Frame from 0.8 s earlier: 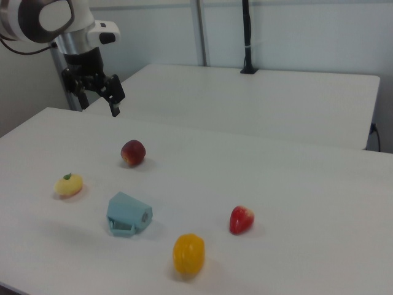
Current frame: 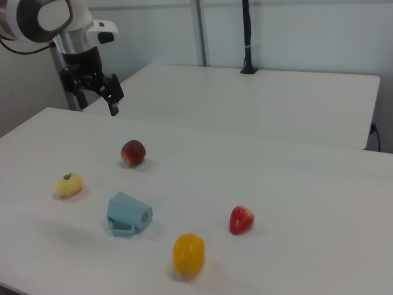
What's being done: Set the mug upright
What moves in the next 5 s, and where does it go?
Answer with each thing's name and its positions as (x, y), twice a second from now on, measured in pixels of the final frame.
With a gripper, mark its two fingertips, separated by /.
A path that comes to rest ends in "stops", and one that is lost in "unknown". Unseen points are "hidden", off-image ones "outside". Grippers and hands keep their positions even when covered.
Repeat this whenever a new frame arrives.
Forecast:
light blue mug: (129, 214) (129, 214) (129, 214) (129, 214) (129, 214) (129, 214) (129, 214) (129, 214) (129, 214) (130, 214) (126, 198)
gripper: (115, 114)/(87, 108) (115, 114)/(87, 108) (115, 114)/(87, 108) (117, 119)/(89, 116) (111, 132)/(85, 135) (107, 155)/(87, 160) (120, 186)/(102, 191) (130, 198)/(113, 205) (145, 206)/(131, 216) (144, 207)/(141, 210) (140, 207)/(138, 208)

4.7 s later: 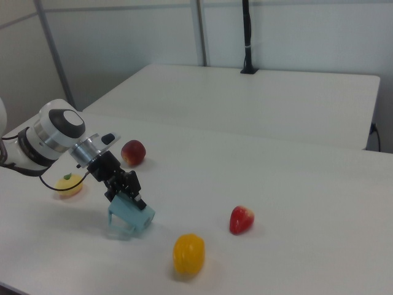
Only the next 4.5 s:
light blue mug: (130, 214) (124, 187) (118, 161) (126, 151) (144, 156) (155, 164) (165, 173) (168, 175) stops
gripper: (144, 208)/(141, 210) (135, 206)/(133, 206) (127, 169)/(125, 169) (144, 152)/(141, 151) (165, 161)/(162, 160) (181, 177)/(178, 177) (185, 179)/(181, 180) (191, 167)/(169, 169) (184, 128)/(155, 129) (133, 110)/(105, 102)

